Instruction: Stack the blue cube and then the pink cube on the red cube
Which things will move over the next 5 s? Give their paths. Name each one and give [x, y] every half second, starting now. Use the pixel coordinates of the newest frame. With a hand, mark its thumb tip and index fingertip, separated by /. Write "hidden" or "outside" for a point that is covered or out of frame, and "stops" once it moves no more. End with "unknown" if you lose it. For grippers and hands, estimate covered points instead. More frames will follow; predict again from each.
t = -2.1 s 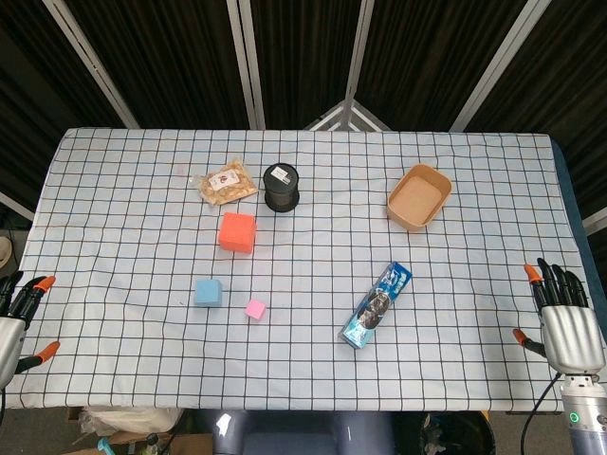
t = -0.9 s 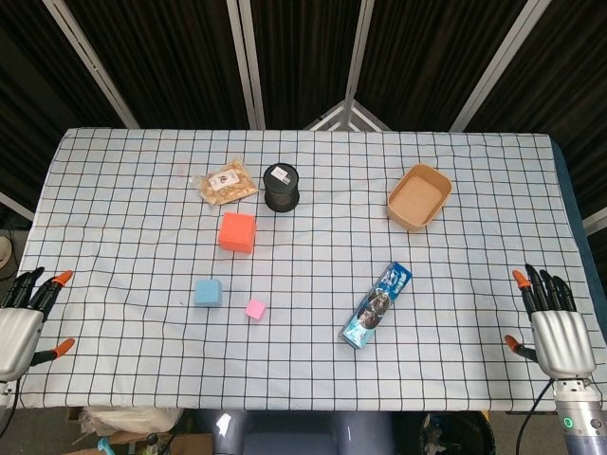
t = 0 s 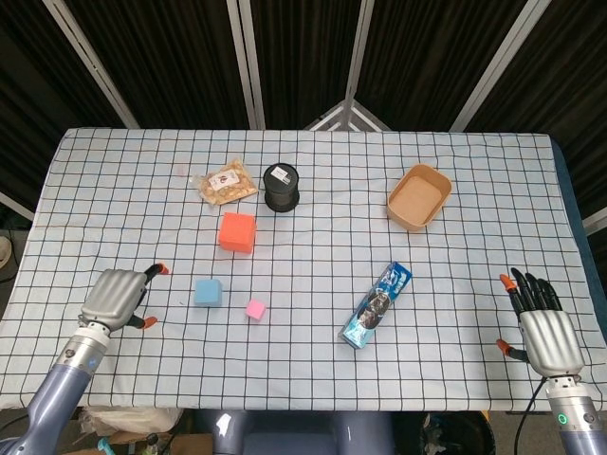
blue cube: [209, 293] [209, 293] [209, 293] [209, 293] [209, 293] [209, 292] [210, 290] [211, 270] [223, 246] [227, 230] [222, 218]
left robot hand: [156, 319]/[168, 272] [186, 317]/[194, 272] [190, 311]/[199, 268] [195, 311]/[203, 271] [200, 310]/[207, 276] [201, 306]/[209, 277] [202, 301]/[209, 275] [204, 282]/[210, 255] [216, 259]/[222, 231] [219, 240]/[225, 214] [213, 228]/[220, 202]

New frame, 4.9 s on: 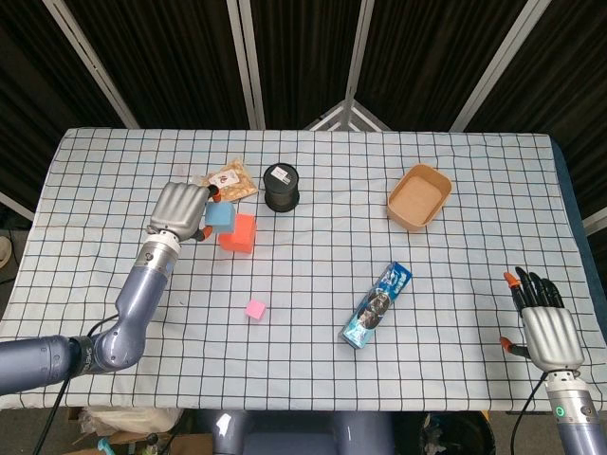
blue cube: [220, 217] [230, 222] [227, 223] [226, 220] [230, 222] [231, 221] [234, 222] [235, 222] [231, 222] stops
left robot hand: [211, 227]/[218, 201] [221, 230]/[230, 205] [218, 230]/[228, 207] [217, 229]/[226, 204] [221, 231]/[230, 206] [222, 230]/[230, 205] [226, 230]/[235, 206] [227, 229]/[236, 205] [222, 230]/[232, 206] stops

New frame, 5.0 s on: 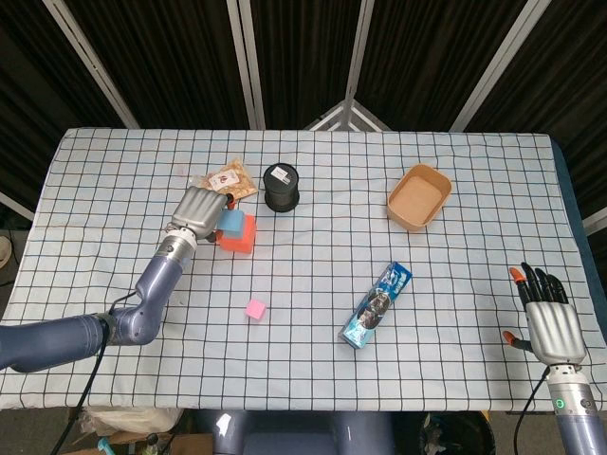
left robot hand: [222, 232]/[231, 209] [222, 233]/[235, 197] [216, 226]/[230, 188] [205, 270]/[223, 232] [213, 297]/[230, 262] [237, 300]/[255, 273] [250, 312]/[267, 286] [249, 315]/[265, 292] [247, 316]/[262, 294] stops

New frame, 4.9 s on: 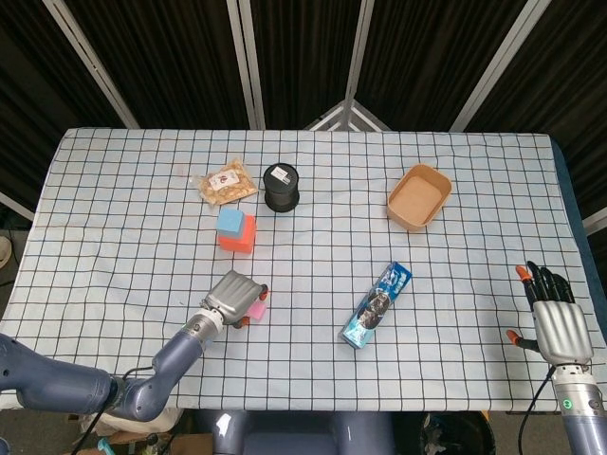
small pink cube: [255, 309] [255, 309] [255, 309] [255, 309] [255, 309] [255, 309] [255, 309] [254, 310] [251, 297] [250, 270] [244, 238]
left robot hand: [249, 318]/[263, 299] [249, 315]/[261, 299] [248, 315]/[261, 297] [248, 317]/[263, 296] [247, 318]/[263, 298] [248, 318]/[263, 298] [249, 316]/[261, 300] [248, 316]/[258, 300] [244, 302]/[254, 286] [244, 277]/[252, 260] [238, 245]/[245, 227]

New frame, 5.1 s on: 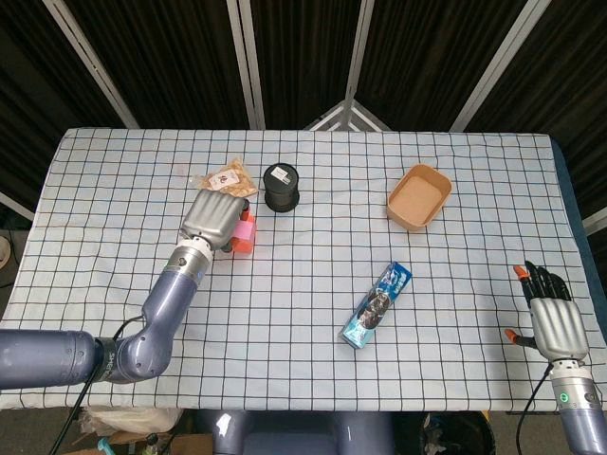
small pink cube: [243, 231] [229, 214] [219, 211] [222, 213] stops
left robot hand: [236, 239]/[244, 220] [224, 222]/[228, 203] [214, 219]/[219, 200] [216, 220]/[222, 201] [218, 221]/[222, 203] [219, 223]/[223, 204] [218, 223]/[221, 205] [220, 223]/[223, 205] stops

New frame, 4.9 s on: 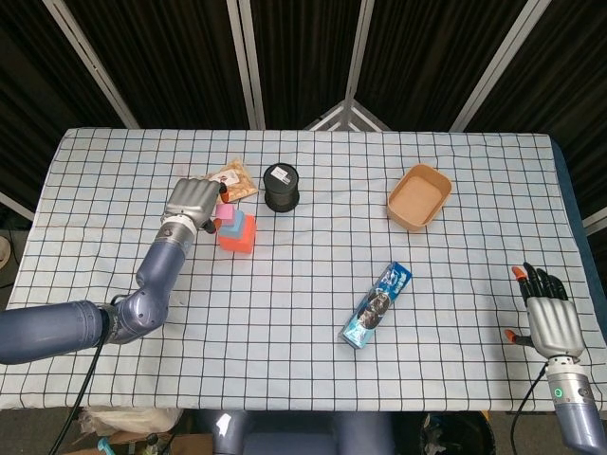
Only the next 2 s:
left robot hand: [220, 220]/[226, 202] [210, 231]/[221, 197] [174, 261]/[189, 204] [104, 317]/[111, 247] [104, 328]/[105, 264]
right robot hand: [506, 331]/[513, 267] [506, 330]/[515, 267] [506, 332]/[516, 268] [510, 336]/[522, 270] [514, 330]/[526, 265]

